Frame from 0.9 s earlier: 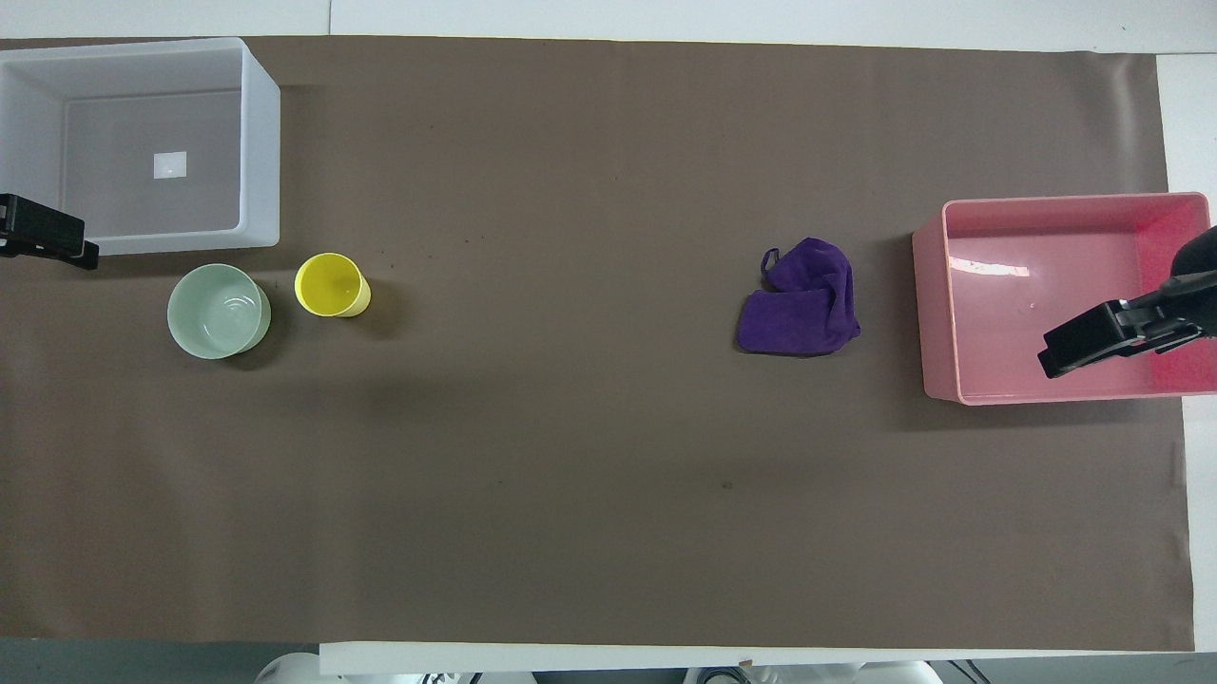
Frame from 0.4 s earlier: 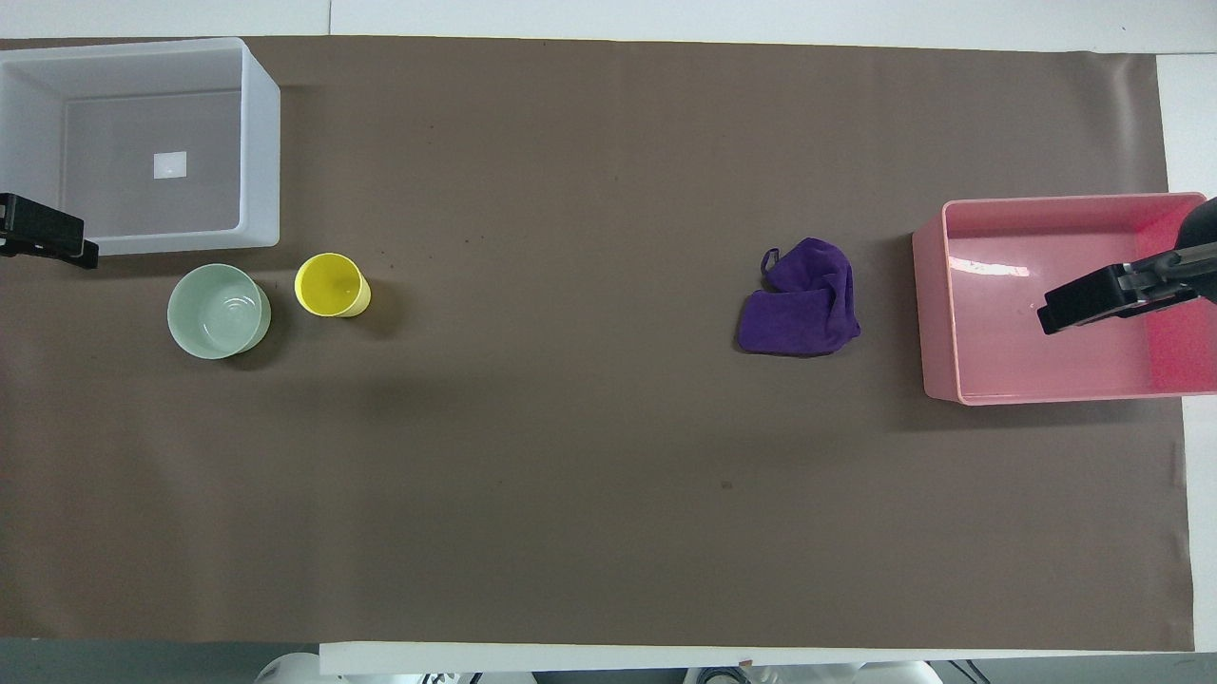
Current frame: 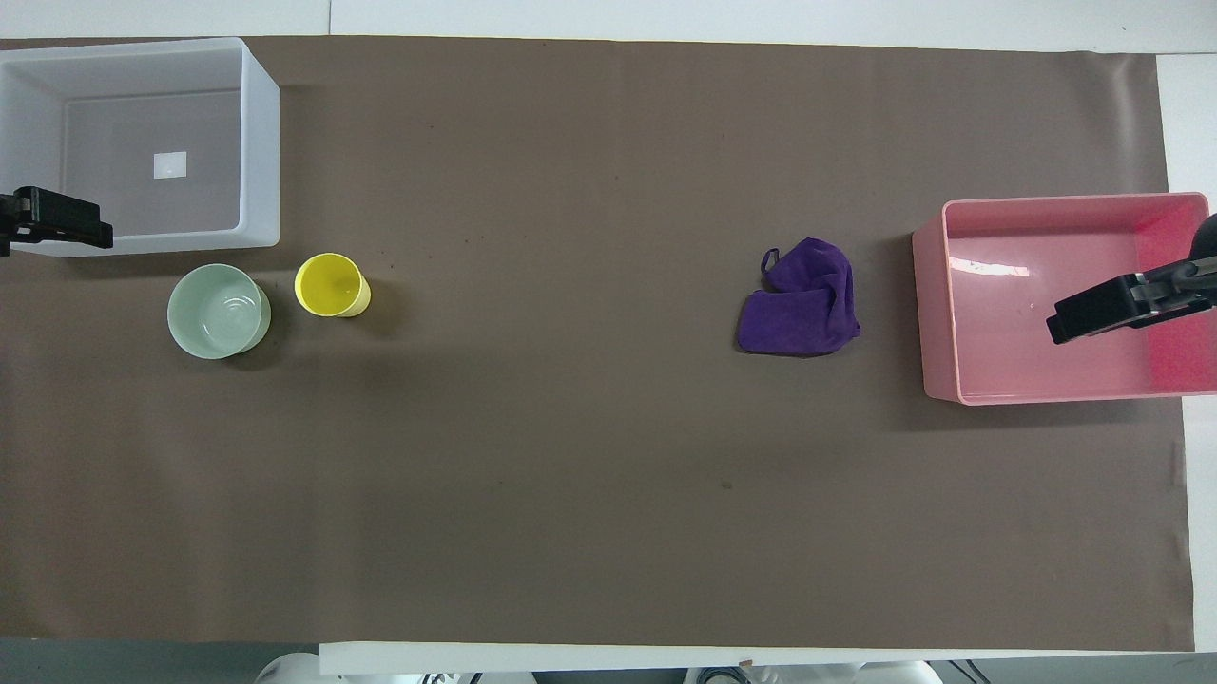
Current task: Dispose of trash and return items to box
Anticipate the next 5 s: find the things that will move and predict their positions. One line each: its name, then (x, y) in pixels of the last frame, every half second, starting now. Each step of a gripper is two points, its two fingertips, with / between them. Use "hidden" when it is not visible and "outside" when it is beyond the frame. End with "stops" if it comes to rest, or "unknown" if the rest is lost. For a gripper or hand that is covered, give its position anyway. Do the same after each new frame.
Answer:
pale green bowl: (219, 312) (219, 312) (219, 312) (215, 305) (168, 274) (123, 192) (155, 153) stops
purple cloth: (801, 300) (801, 300) (801, 300) (802, 294) (833, 271) (911, 236) (1067, 258) (1064, 302) (1028, 316) (1015, 319) (1015, 319)
robot's left gripper: (103, 237)/(7, 244) (139, 263)/(57, 277) (192, 290)/(122, 304) (199, 296)/(163, 302) (154, 292)/(152, 293) (77, 203)/(75, 204) (117, 160)/(115, 161) (133, 124)/(76, 138) (252, 258)/(173, 271) (322, 281)/(256, 298) (300, 280)/(287, 284)
robot's right gripper: (1161, 308)/(1058, 329) (1039, 276)/(949, 297) (889, 277)/(820, 296) (851, 301)/(794, 317) (844, 285)/(834, 287) (921, 241)/(911, 243) (1101, 260)/(1091, 260) (1080, 308)/(1072, 309) (1086, 317)/(1049, 318) (1101, 279)/(1025, 288) (1057, 254)/(969, 262)

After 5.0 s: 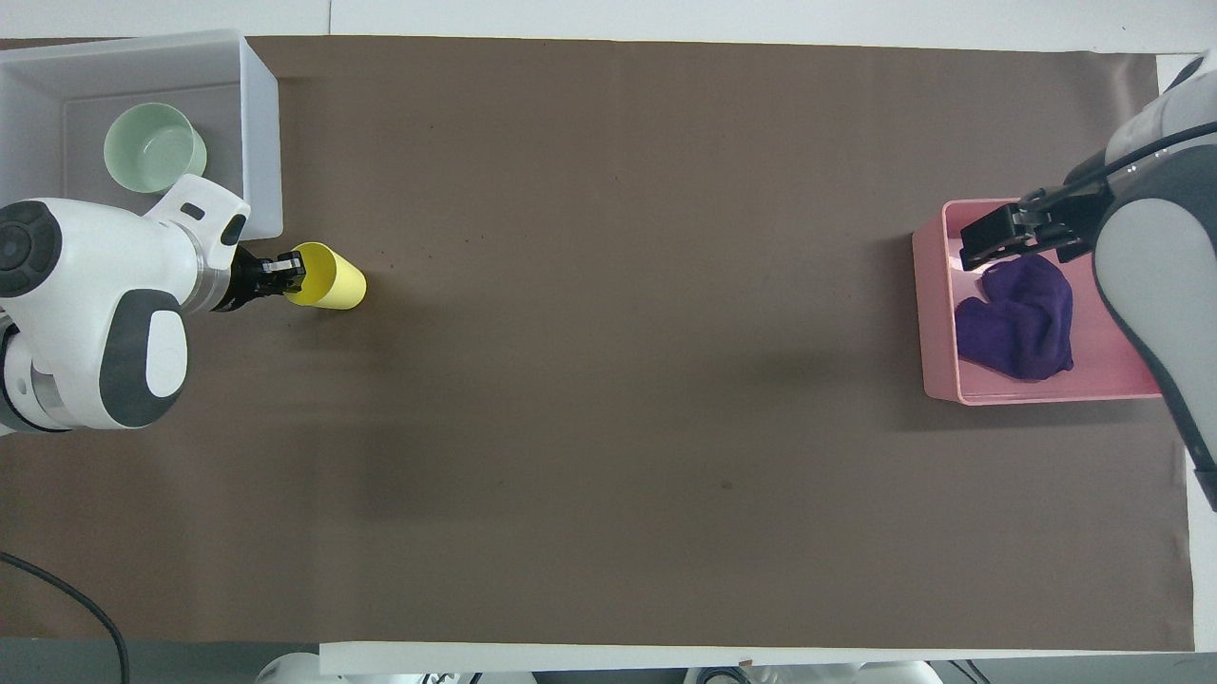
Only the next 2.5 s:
yellow cup: (325, 277) (225, 170) (173, 142) (136, 130) (129, 141) (127, 142)
robot's left gripper: (299, 280)/(288, 284) (178, 173)/(175, 174) (107, 136)/(105, 137) (106, 136)/(97, 141) (150, 170)/(78, 197) (175, 298)/(82, 309)
robot's right gripper: (1058, 255)/(970, 262) (1143, 294)/(1039, 301) (1187, 296)/(1082, 302) (1180, 301)/(1074, 308) (1181, 303)/(1076, 309) (1173, 308)/(1068, 314)

